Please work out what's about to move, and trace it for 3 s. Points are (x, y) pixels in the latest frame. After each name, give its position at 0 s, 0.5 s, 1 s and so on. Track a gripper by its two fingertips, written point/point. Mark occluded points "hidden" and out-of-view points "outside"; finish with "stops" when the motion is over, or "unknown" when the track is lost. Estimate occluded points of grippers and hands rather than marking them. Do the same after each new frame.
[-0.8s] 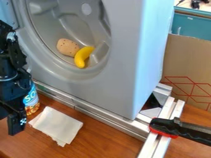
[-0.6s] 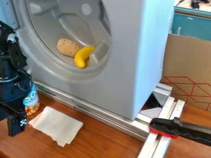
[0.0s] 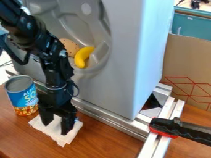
white folded cloth: (56, 125) (53, 127) (40, 134) (27, 142) (22, 144) (20, 145) (20, 145)
black robot gripper: (46, 125)/(65, 134) (46, 122)/(64, 133) (33, 128)/(49, 139) (20, 134)/(34, 145) (14, 130)/(28, 141) (7, 120)/(21, 131) (0, 105)/(12, 115)

